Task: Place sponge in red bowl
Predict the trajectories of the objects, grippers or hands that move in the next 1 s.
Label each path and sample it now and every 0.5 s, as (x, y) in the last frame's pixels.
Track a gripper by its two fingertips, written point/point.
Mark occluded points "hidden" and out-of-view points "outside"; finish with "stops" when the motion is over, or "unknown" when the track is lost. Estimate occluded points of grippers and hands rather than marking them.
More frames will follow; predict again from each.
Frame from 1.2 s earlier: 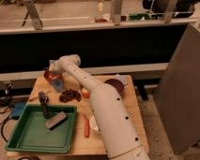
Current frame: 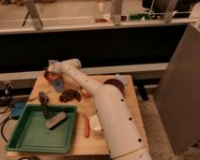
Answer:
robot's right gripper: (53, 71)/(49, 71) (57, 72)/(43, 70) (56, 71)/(43, 69)

